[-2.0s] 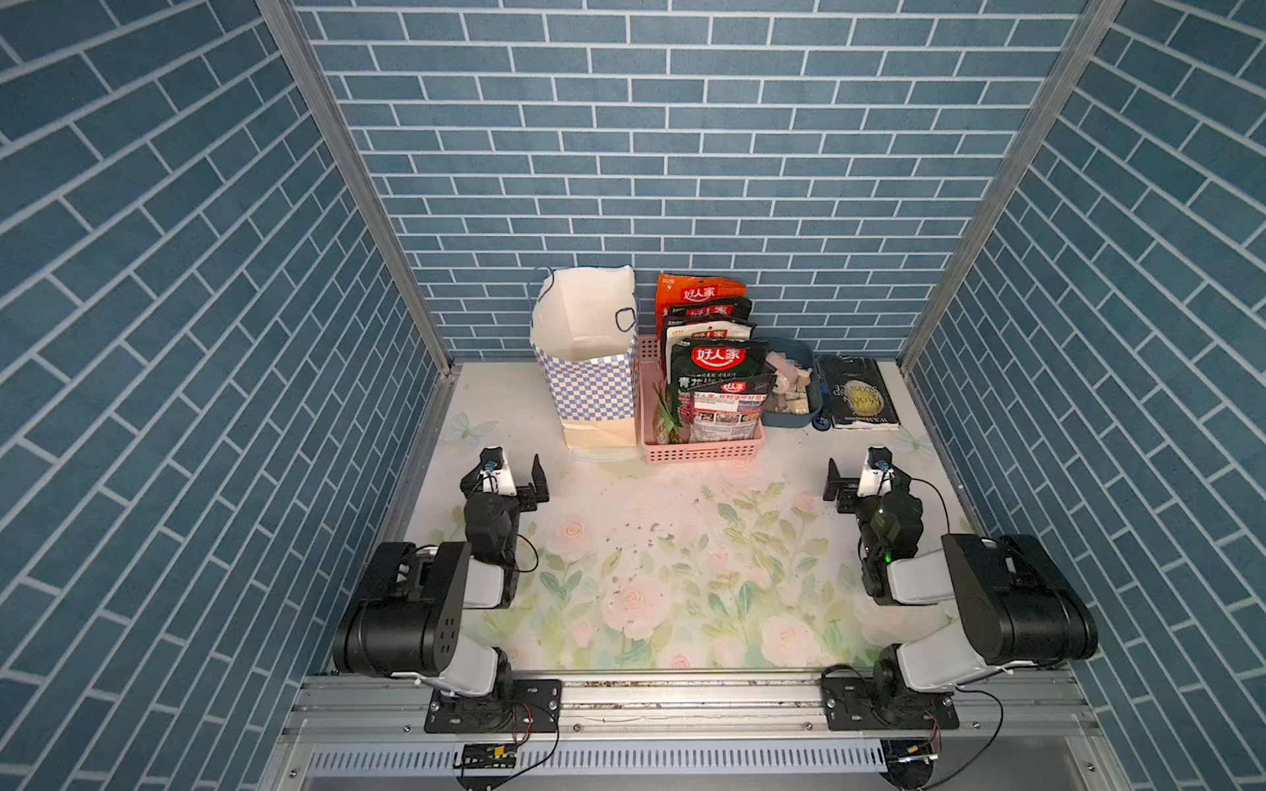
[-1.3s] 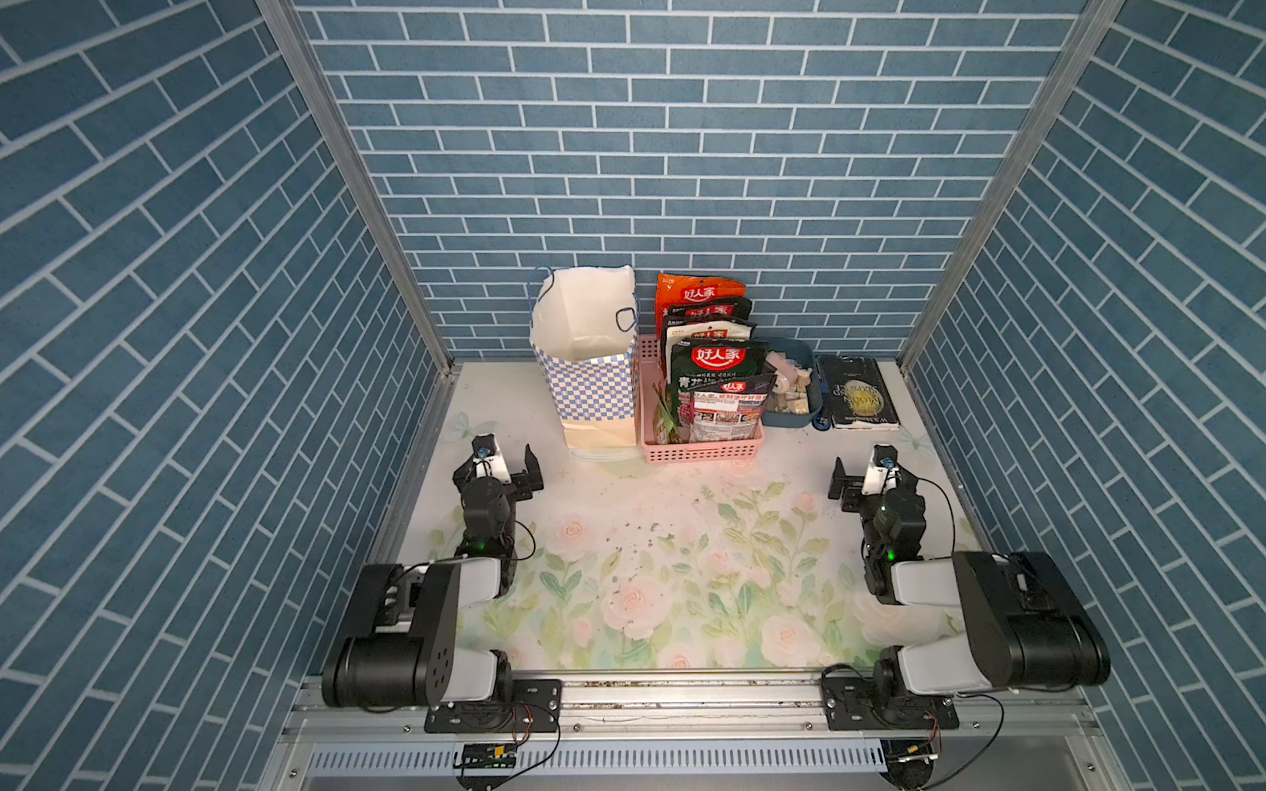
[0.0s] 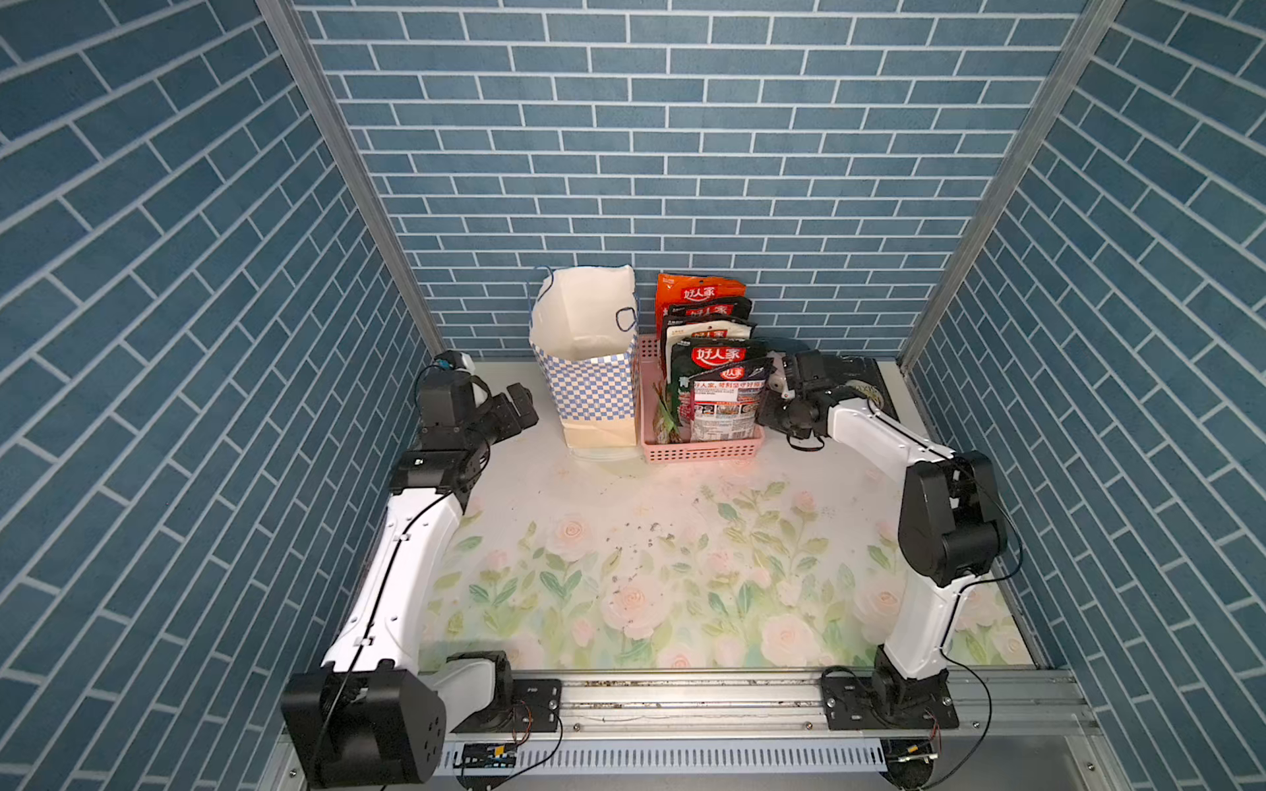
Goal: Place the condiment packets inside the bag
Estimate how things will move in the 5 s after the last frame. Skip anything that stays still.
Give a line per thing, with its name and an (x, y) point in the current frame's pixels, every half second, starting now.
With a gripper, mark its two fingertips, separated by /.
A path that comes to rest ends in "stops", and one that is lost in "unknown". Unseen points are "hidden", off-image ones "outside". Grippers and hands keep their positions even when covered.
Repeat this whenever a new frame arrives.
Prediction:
pink plastic basket: (700, 401) (700, 401) (700, 403) (713, 433) (722, 442) stops
dark red condiment packet with white label: (726, 409) (724, 413) (722, 415) (745, 445) (760, 454) stops
dark green condiment packet: (718, 386) (718, 386) (720, 390) (735, 416) (750, 423) stops
cream and green condiment packet: (708, 366) (708, 366) (712, 370) (722, 396) (734, 403) stops
black condiment packet: (706, 346) (706, 346) (712, 350) (717, 373) stops
orange condiment packet: (700, 324) (700, 324) (706, 326) (707, 351) stops
small light green packet: (667, 411) (667, 411) (665, 415) (687, 457) (701, 471) stops
robot's left gripper: (479, 413)/(528, 393) (479, 415)/(528, 395) (477, 414)/(526, 394) (475, 413)/(524, 392) (476, 412)/(524, 391) (477, 410)/(525, 388) (474, 402)/(523, 382) (472, 370)/(522, 352) (488, 325)/(536, 309) (509, 324)/(545, 313) (524, 323)/(540, 319)
robot's right gripper: (755, 414)/(779, 423) (754, 432)/(763, 436) (755, 441)/(759, 442) (787, 464)/(791, 463) (804, 453)/(808, 452) (795, 461)/(817, 460) (793, 460)/(830, 470) (761, 489)/(782, 507) (762, 471)/(779, 490) (779, 472)/(798, 492) (787, 478)/(807, 499)

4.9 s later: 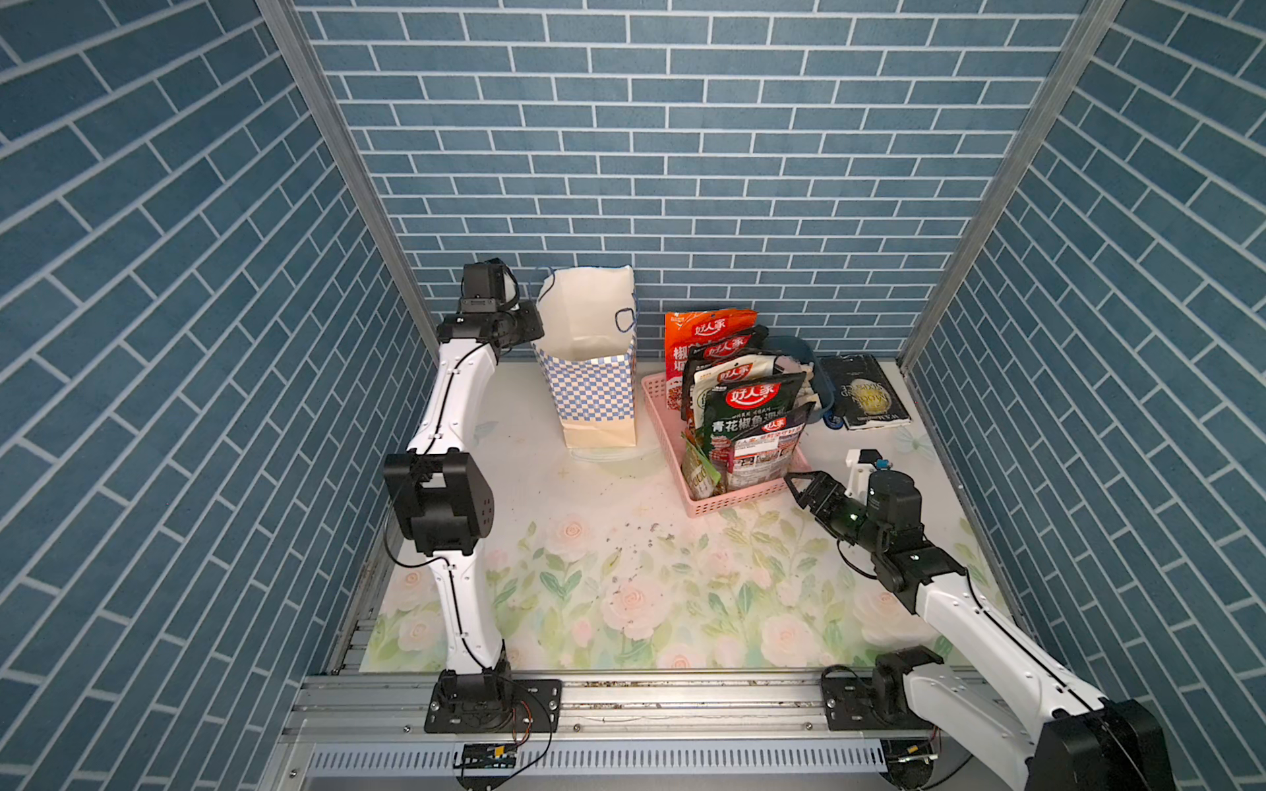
blue checkered bag: (588, 356) (588, 384) (588, 412) (591, 438) (597, 462) (603, 487) (607, 496) (599, 493) (601, 486) (599, 479) (594, 477)
robot's left gripper: (523, 323)/(538, 319) (534, 325)/(535, 325) (524, 347)/(525, 346) (532, 454)/(533, 452) (511, 483)/(547, 457) (515, 450)/(558, 431) (521, 444)/(567, 430) (529, 451)/(551, 445) (542, 443)/(544, 443) (534, 440)/(536, 440) (526, 437)/(528, 436)
robot's right gripper: (786, 477)/(806, 497) (789, 480)/(808, 500) (805, 457)/(832, 475) (811, 431)/(843, 443) (780, 433)/(815, 441) (697, 429)/(732, 427) (658, 444)/(693, 438) (665, 441)/(702, 435) (644, 428)/(687, 420) (662, 442)/(709, 432) (736, 369)/(783, 371)

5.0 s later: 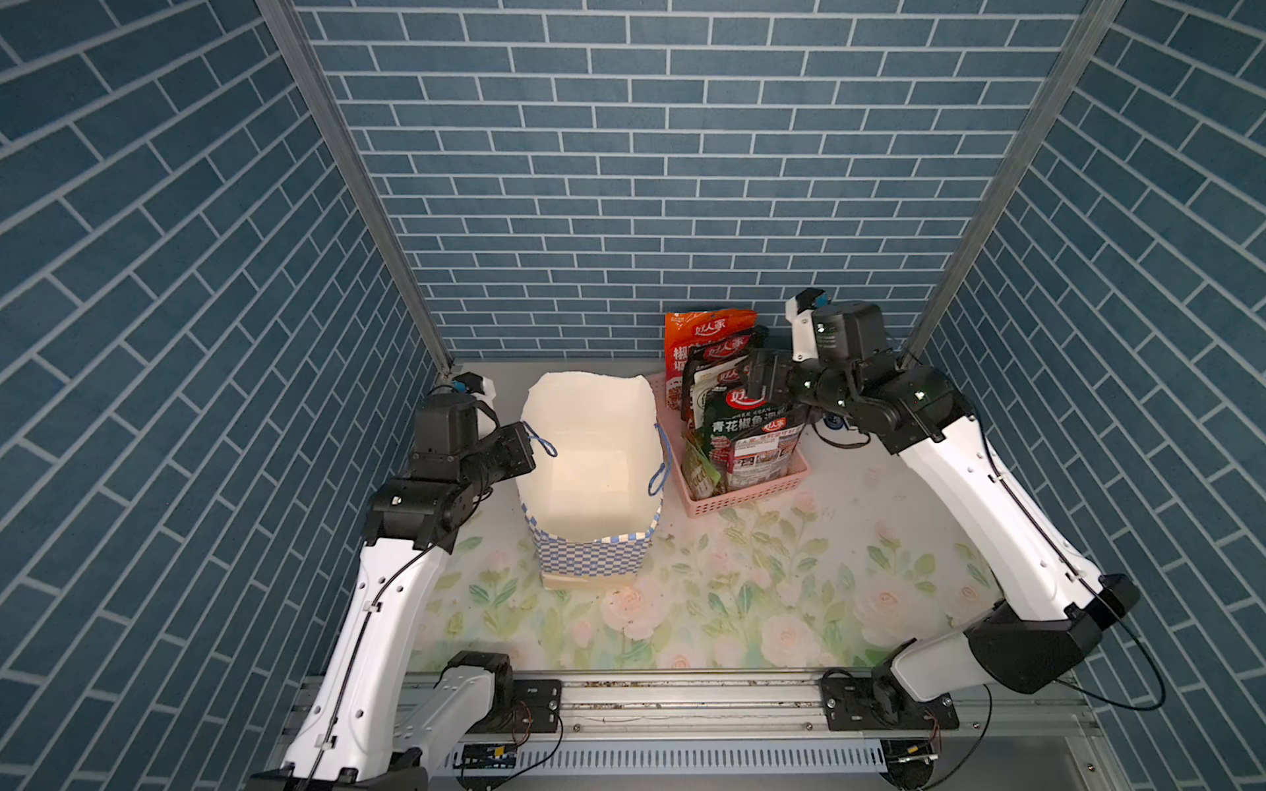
dark red condiment packet with white label: (762, 451) (761, 452) (760, 452) (761, 453) (769, 456) (779, 454) (790, 438) (801, 418) (772, 410) (685, 422) (641, 435)
robot's right gripper: (736, 369)/(783, 371) (738, 375)/(774, 363) (760, 441)/(800, 446) (748, 425)/(779, 443) (759, 432)/(782, 448) (761, 434)/(799, 460) (776, 457)/(811, 482) (802, 457)/(804, 458) (778, 340)/(780, 340) (636, 386)/(637, 385) (631, 419)/(632, 418)

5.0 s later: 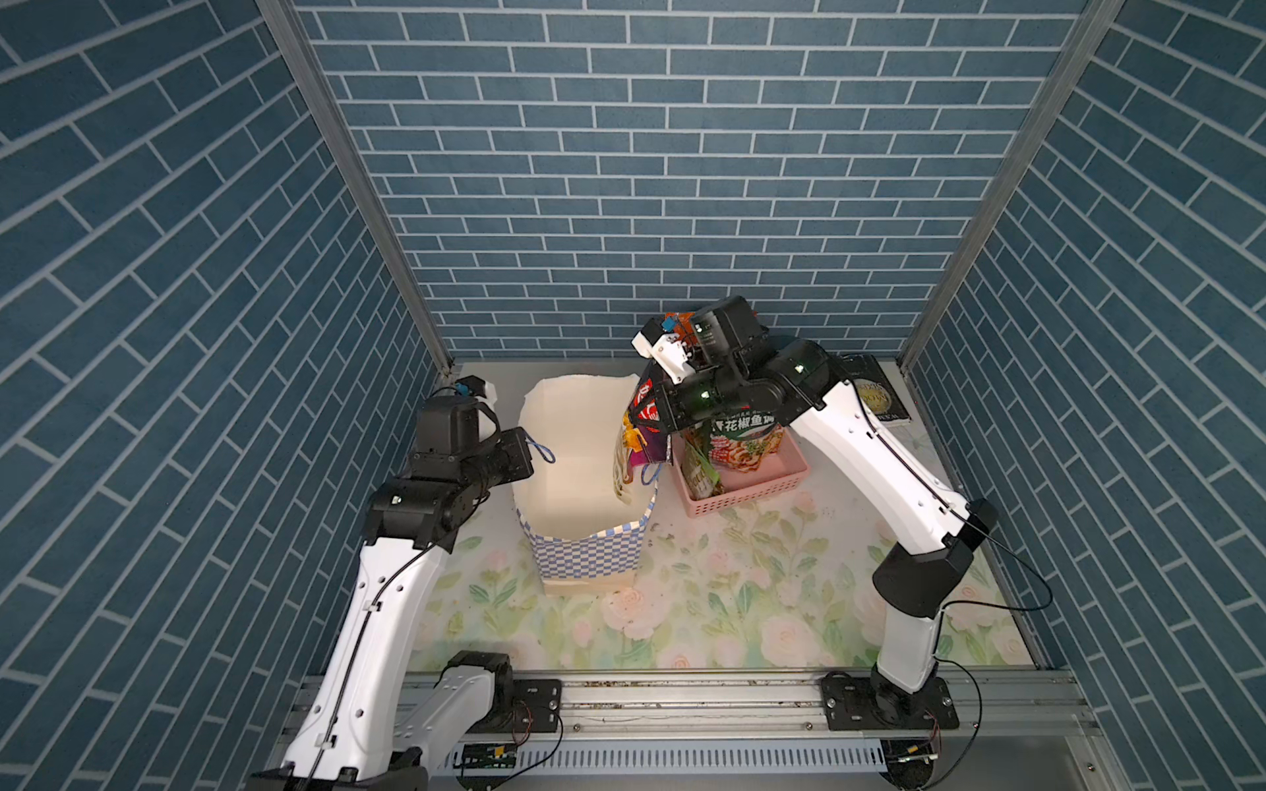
dark red condiment packet with white label: (641, 435) (641, 451) (631, 460) (615, 470) (605, 476) (603, 477) (602, 478) (601, 481) (599, 488) stops
robot's right gripper: (631, 419)/(632, 418) (634, 437)/(635, 437) (633, 446)/(634, 446) (619, 445)/(627, 445) (626, 424)/(651, 422) (757, 401)/(786, 422) (758, 379)/(784, 404) (764, 378)/(784, 406) (766, 368)/(783, 395) (765, 373)/(781, 400) (759, 391)/(772, 415)

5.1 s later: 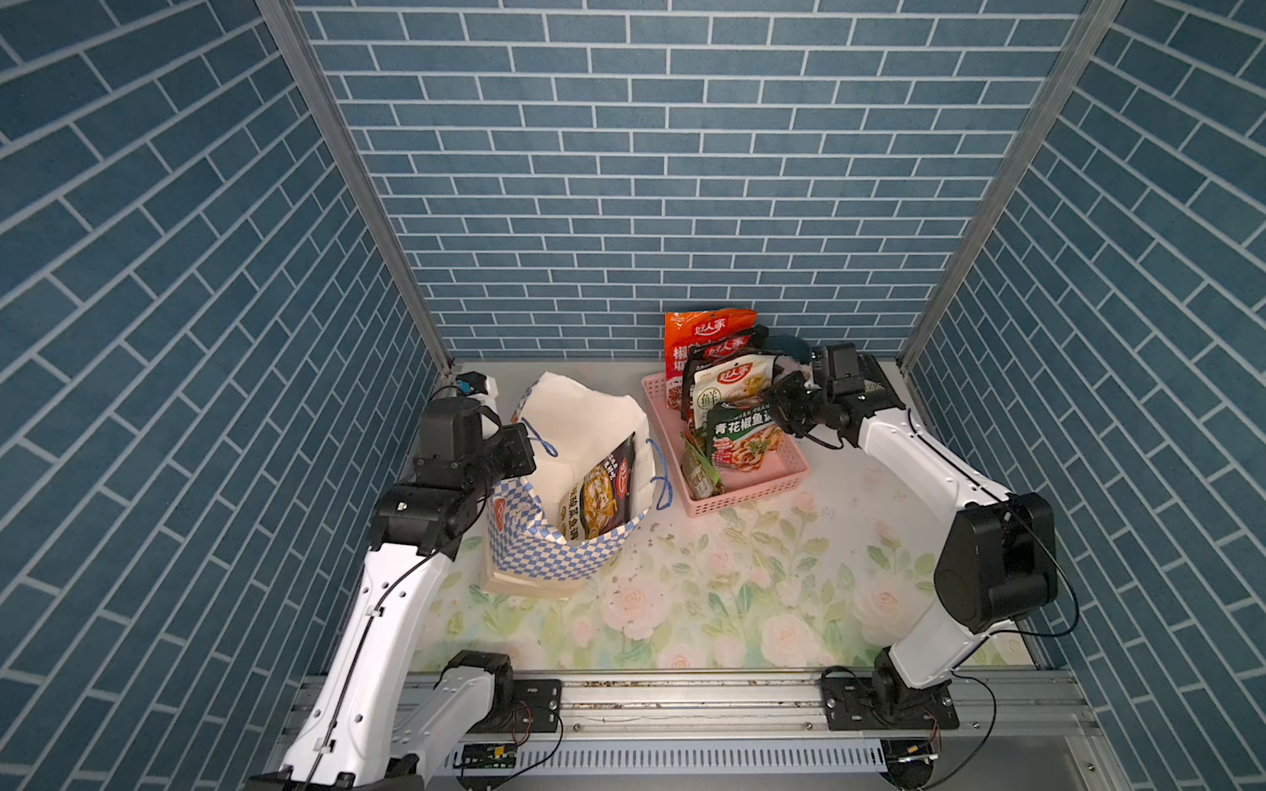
dark green condiment packet: (748, 431) (764, 443) (742, 334) (686, 371) (631, 409) (600, 436) (606, 448) (572, 457) stops
robot's right gripper: (760, 393)/(770, 411) (784, 413)/(785, 414) (731, 318)/(732, 318) (615, 359)/(615, 359) (596, 383)/(597, 382) (573, 410)/(574, 410) (584, 419)/(584, 419) (592, 426)/(601, 423) (670, 388)/(697, 390) (733, 362)/(760, 384) (727, 358)/(751, 381)

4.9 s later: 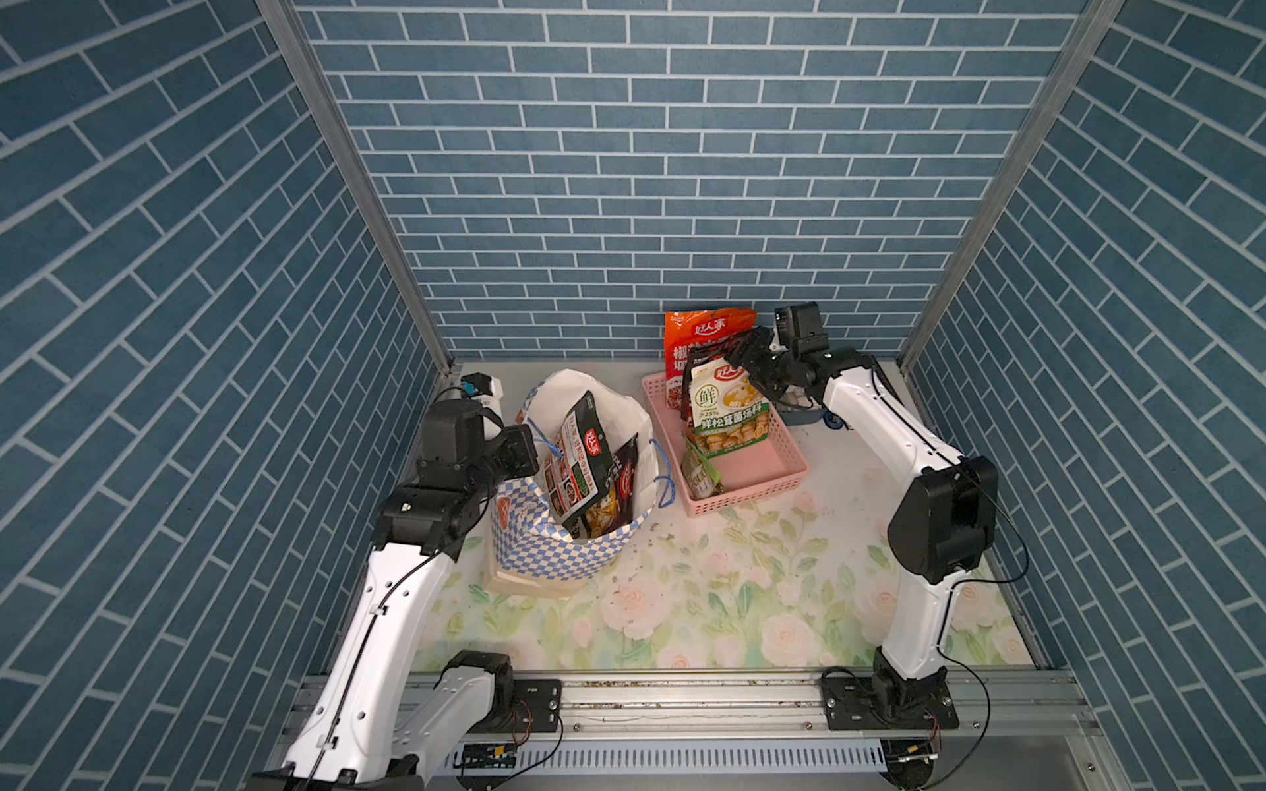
cream and green condiment packet: (730, 405) (732, 405) (732, 405) (732, 405) (727, 414) (722, 424) (714, 423) (701, 394) (687, 364) (636, 385) (620, 414)
robot's right gripper: (727, 356)/(751, 379) (747, 390)/(770, 410) (764, 394)/(790, 374) (761, 389)/(777, 366) (756, 427)/(766, 406) (754, 444)/(761, 420) (731, 428)/(732, 427) (757, 404)/(758, 403) (726, 370)/(728, 369) (654, 396)/(655, 396) (644, 415)/(645, 415)

